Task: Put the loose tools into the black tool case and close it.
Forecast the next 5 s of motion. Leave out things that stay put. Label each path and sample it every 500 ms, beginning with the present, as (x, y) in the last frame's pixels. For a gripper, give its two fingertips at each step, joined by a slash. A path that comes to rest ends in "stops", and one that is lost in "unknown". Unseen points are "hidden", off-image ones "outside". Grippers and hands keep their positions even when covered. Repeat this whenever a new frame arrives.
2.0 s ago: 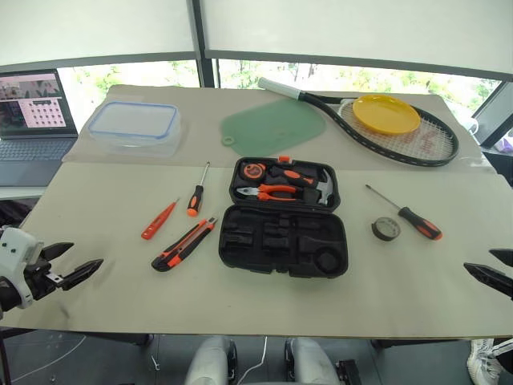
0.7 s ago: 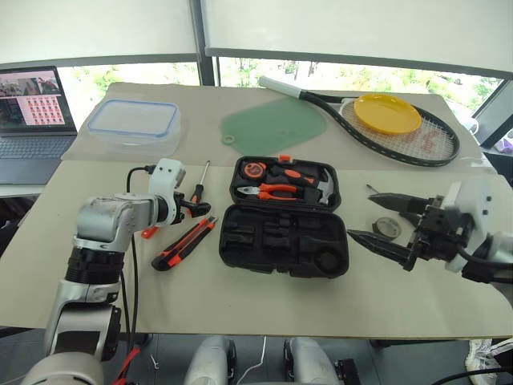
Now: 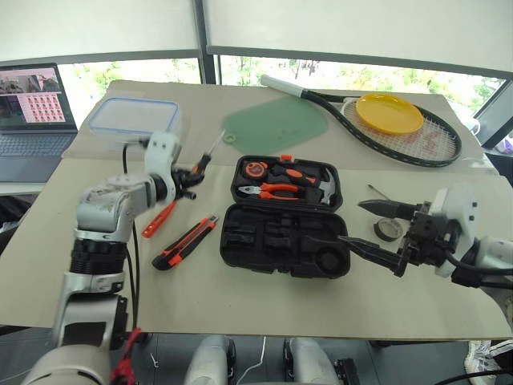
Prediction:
small black and orange screwdriver: (206, 160) (277, 222) (274, 218) (275, 216) stops
left gripper: (204, 176)/(196, 170) (253, 225)/(256, 217) (255, 221)/(257, 213) (263, 218)/(265, 212) (271, 216)/(273, 212) (277, 216)/(278, 212) (278, 216)/(280, 212) (280, 216)/(281, 212) (279, 216)/(281, 213) (265, 210)/(261, 183) (265, 245)/(265, 203)
right gripper: (337, 237)/(358, 204) (346, 245)/(368, 214) (350, 249)/(374, 219) (350, 249)/(374, 219) (350, 249)/(374, 220) (351, 250)/(375, 220) (351, 250)/(375, 221) (351, 250)/(376, 222) (357, 253)/(384, 227) (434, 246)/(470, 232) (425, 234)/(455, 218)

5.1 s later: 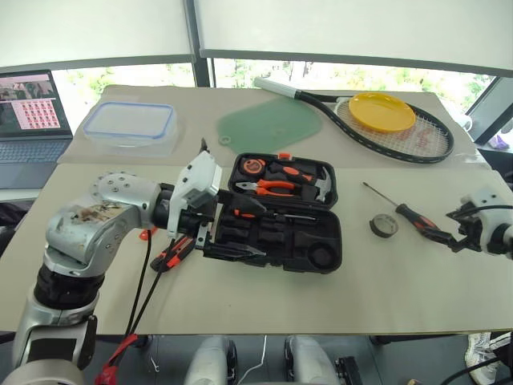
large black and orange screwdriver: (410, 216) (379, 218) (339, 220) (300, 222) (298, 225) stops
left gripper: (266, 254)/(267, 210) (253, 254)/(252, 211) (239, 255)/(236, 213) (224, 256)/(220, 216) (228, 248)/(224, 207) (227, 245)/(222, 205) (225, 242)/(218, 203) (223, 238)/(215, 201) (180, 236)/(161, 209) (139, 242)/(112, 225) (165, 226)/(143, 205)
right gripper: (418, 231)/(446, 215) (388, 232)/(408, 218) (356, 232)/(366, 218) (323, 231)/(325, 217) (322, 239)/(318, 218) (310, 232)/(308, 210) (297, 221)/(297, 207) (285, 209)/(286, 204) (298, 211)/(301, 189) (307, 236)/(310, 197) (296, 256)/(301, 213)

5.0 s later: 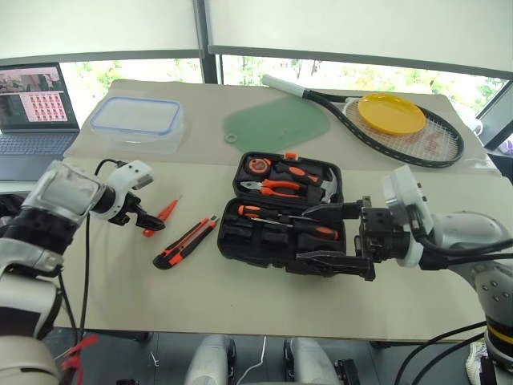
orange voltage tester pen: (161, 217) (160, 211) (193, 214) (227, 220) (261, 226) (261, 225) (262, 226) (260, 226) (259, 228) (257, 229) (253, 230)
left gripper: (165, 226)/(143, 205) (160, 216)/(151, 209) (189, 218)/(183, 211) (218, 223)/(216, 216) (247, 229)/(249, 221) (246, 233)/(255, 215) (250, 225)/(252, 215) (260, 222)/(262, 219) (262, 224)/(264, 221) (249, 223)/(248, 215) (214, 217)/(205, 199)
right gripper: (296, 256)/(301, 213) (296, 257)/(301, 214) (304, 258)/(314, 218) (311, 257)/(325, 221) (317, 257)/(336, 224) (318, 255)/(337, 224) (321, 257)/(340, 225) (324, 258)/(342, 226) (324, 256)/(343, 224) (322, 253)/(341, 222) (318, 250)/(334, 217)

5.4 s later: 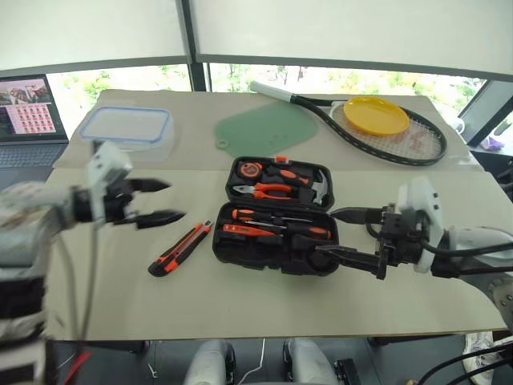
orange and black utility knife: (184, 245) (184, 245) (184, 245) (188, 241) (235, 193) (267, 252) stops
left gripper: (186, 213)/(172, 185) (140, 251)/(118, 228) (184, 266)/(169, 241) (191, 255)/(179, 238) (228, 211)/(223, 189) (247, 257)/(252, 241) (247, 257)/(256, 240) (252, 253)/(263, 237) (263, 243)/(265, 240) (265, 242)/(267, 239) (269, 243)/(270, 240)
right gripper: (315, 248)/(329, 213) (313, 252)/(320, 214) (309, 256)/(318, 216) (309, 254)/(321, 215) (319, 251)/(332, 213) (324, 257)/(341, 221) (324, 261)/(342, 225) (321, 261)/(339, 226) (322, 260)/(340, 225) (322, 260)/(340, 225) (329, 261)/(347, 227)

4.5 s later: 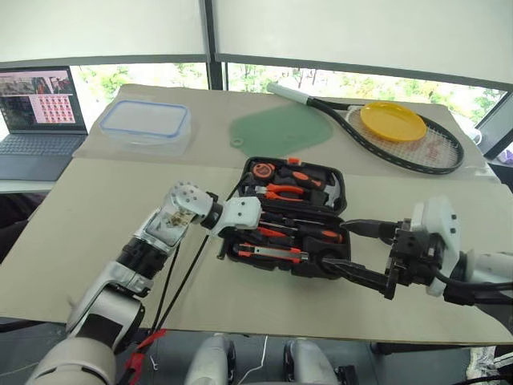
small black and orange screwdriver: (274, 217) (274, 217) (274, 217) (274, 217) (274, 217) (274, 217) (274, 217) (274, 217) (274, 217) (274, 218) (272, 227)
orange voltage tester pen: (258, 230) (258, 230) (258, 230) (258, 230) (258, 230) (258, 230) (258, 230) (258, 230) (258, 230) (257, 231) (255, 242)
orange and black utility knife: (269, 253) (269, 254) (265, 253) (265, 253) (265, 253) (265, 253) (265, 253) (265, 253) (265, 253) (265, 254) (265, 265)
black tape roll: (386, 229) (386, 229) (386, 229) (386, 229) (394, 230) (385, 233) (330, 241) (330, 260) (327, 261) (327, 261) (330, 270)
left gripper: (265, 242)/(267, 239) (269, 243)/(270, 240) (250, 247)/(248, 205) (256, 253)/(252, 206) (250, 251)/(247, 205) (254, 251)/(251, 206) (252, 260)/(252, 215) (249, 260)/(249, 214) (236, 243)/(233, 210) (215, 223)/(215, 219) (220, 240)/(220, 236)
right gripper: (322, 260)/(340, 225) (329, 261)/(347, 227) (428, 281)/(455, 261) (385, 241)/(408, 223) (370, 241)/(389, 229) (372, 238)/(381, 232) (316, 253)/(326, 244) (320, 271)/(325, 249) (325, 261)/(330, 228) (351, 229)/(352, 226) (345, 242)/(346, 237)

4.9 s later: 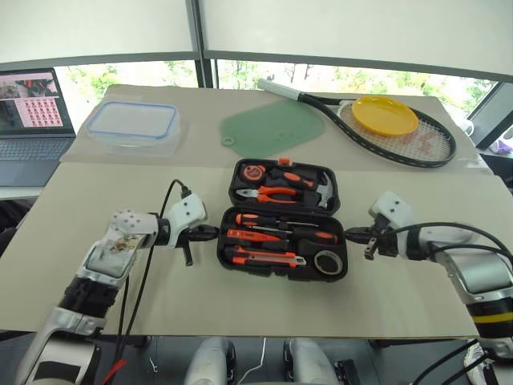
black tool case: (283, 221) (285, 248) (284, 247) (284, 247) (284, 246) (283, 235) (282, 219) (278, 233) (266, 249) (260, 253) (262, 259)
small black and orange screwdriver: (272, 222) (272, 249) (271, 248) (270, 248) (270, 247) (269, 242) (268, 230) (265, 232) hidden hidden hidden
large black and orange screwdriver: (300, 233) (302, 261) (301, 260) (300, 260) (300, 259) (298, 254) (296, 242) (292, 245) hidden hidden hidden
orange voltage tester pen: (255, 236) (255, 267) (254, 266) (253, 265) (253, 265) (252, 259) (250, 245) (247, 246) hidden hidden hidden
orange and black utility knife: (265, 258) (267, 292) (266, 291) (265, 291) (265, 290) (265, 283) (260, 268) (256, 269) hidden hidden hidden
black tape roll: (328, 264) (337, 293) (335, 293) (334, 293) (334, 291) (333, 283) (326, 272) (321, 274) hidden hidden hidden
left gripper: (220, 234)/(220, 230) (220, 265)/(220, 261) (226, 228)/(214, 220) (240, 209)/(220, 202) (233, 211)/(225, 206) (228, 205)/(223, 201) (226, 193)/(223, 188) (208, 209)/(202, 201) (159, 225)/(139, 209) (208, 223)/(200, 216) (234, 218)/(232, 215)
right gripper: (344, 236)/(345, 232) (350, 265)/(351, 260) (342, 229)/(355, 221) (333, 207)/(353, 201) (329, 223)/(335, 217) (334, 213)/(339, 209) (340, 208)/(343, 203) (342, 239)/(347, 232) (358, 321)/(362, 303) (330, 286)/(332, 278) (326, 271)/(327, 267)

